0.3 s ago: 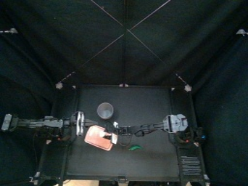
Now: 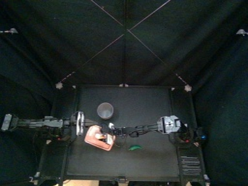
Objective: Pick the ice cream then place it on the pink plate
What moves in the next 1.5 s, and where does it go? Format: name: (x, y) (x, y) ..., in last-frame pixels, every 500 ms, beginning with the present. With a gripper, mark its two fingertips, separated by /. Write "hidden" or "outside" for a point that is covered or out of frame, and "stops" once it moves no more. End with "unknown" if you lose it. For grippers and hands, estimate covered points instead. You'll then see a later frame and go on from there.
toy ice cream cone: (100, 137) (99, 142) stops
right gripper: (98, 139)/(100, 133) (104, 137)/(106, 126) (120, 134)/(120, 123) (140, 135)/(139, 124)

